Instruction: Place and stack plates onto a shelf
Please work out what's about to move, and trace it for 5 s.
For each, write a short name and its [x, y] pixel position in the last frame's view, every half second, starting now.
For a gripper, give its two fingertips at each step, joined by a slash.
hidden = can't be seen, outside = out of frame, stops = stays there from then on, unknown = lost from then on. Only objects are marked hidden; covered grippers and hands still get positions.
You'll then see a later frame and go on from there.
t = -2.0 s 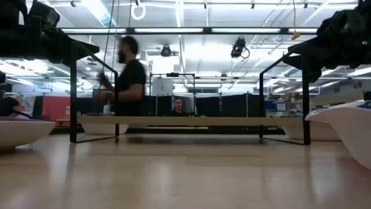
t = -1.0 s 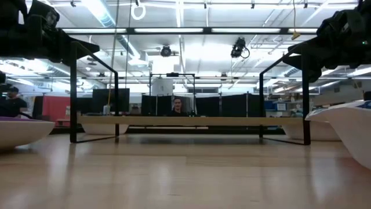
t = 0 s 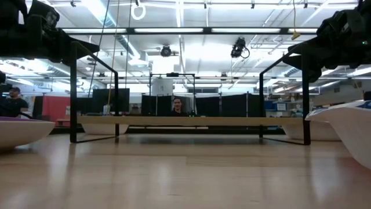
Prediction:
robot's right gripper: [288, 51]/[283, 61] [288, 51]/[283, 61] [288, 40]/[283, 52] [287, 25]/[284, 36] [283, 40]/[286, 47] [276, 54]/[282, 57] [274, 64]/[280, 67] [280, 93]/[285, 94] [287, 107]/[290, 108] [291, 115]/[292, 117] [294, 122]/[293, 124]

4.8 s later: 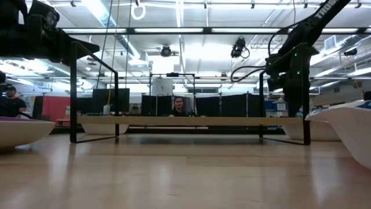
blue-patterned white paper plate: [311, 128] [311, 128] [309, 128] [309, 127] [299, 117] [273, 94] [249, 74] [230, 58] [222, 50] [227, 55] [241, 92]
robot's right gripper: [292, 118]/[292, 120] [296, 126]/[295, 128] [296, 127]/[295, 127] [299, 127]/[299, 127] [289, 107]/[289, 107] [268, 81]/[268, 81] [250, 58]/[250, 58] [231, 48]/[231, 48] [219, 34]/[219, 35] [222, 47]/[222, 48] [229, 83]/[229, 83]

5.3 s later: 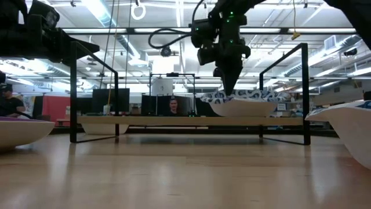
robot's left gripper: [99, 49]/[99, 49] [99, 49]/[99, 49] [99, 49]/[99, 49] [99, 49]/[99, 49] [99, 49]/[99, 49] [98, 38]/[98, 38] [87, 11]/[86, 9] [66, 27]/[63, 20] [27, 70]/[24, 63] [13, 91]/[11, 86] outside
robot's right gripper: [229, 94]/[229, 94] [230, 94]/[230, 95] [230, 94]/[229, 95] [231, 93]/[229, 96] [230, 93]/[227, 96] [228, 93]/[225, 96] [227, 66]/[223, 70] [220, 15]/[216, 22] outside outside outside

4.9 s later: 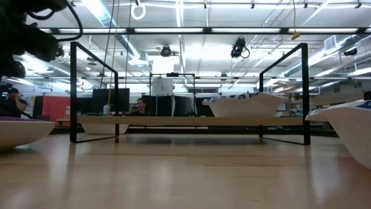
purple plate: [12, 123] [12, 123] [12, 123] [12, 123] [11, 123] [9, 123] [5, 114] [7, 51] hidden hidden [105, 6]
shallow white dish: [17, 134] [17, 134] [17, 134] [17, 134] [16, 133] [14, 133] [6, 131] stops
robot's left gripper: outside outside outside outside outside outside outside outside outside outside [128, 10]/[128, 9]

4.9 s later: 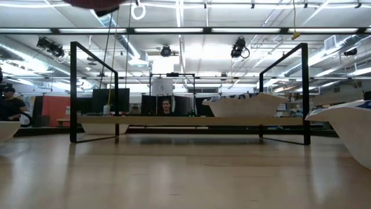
purple plate: [93, 1] [154, 23] [162, 78] [158, 86] [154, 94] [151, 100] [152, 101] [154, 104] [157, 107] stops
robot's left gripper: [119, 4]/[119, 3] [149, 41]/[149, 41] [153, 78]/[153, 77] [146, 93]/[146, 93] [144, 94]/[144, 94] [144, 94]/[144, 94] [145, 94]/[145, 93] [148, 93]/[149, 92] [150, 92]/[151, 91] [153, 93]/[152, 92] [150, 111]/[148, 111]

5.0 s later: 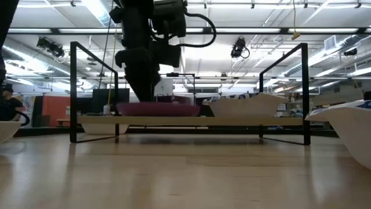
robot's left gripper: [150, 111]/[148, 111] [148, 113]/[146, 113] [149, 105]/[147, 104] [130, 75]/[126, 72] [123, 67]/[119, 63] stops
robot's right gripper: outside outside outside outside outside [352, 8]/[329, 38] [366, 58]/[345, 78] outside/[359, 108] [366, 87]/[350, 102] outside outside

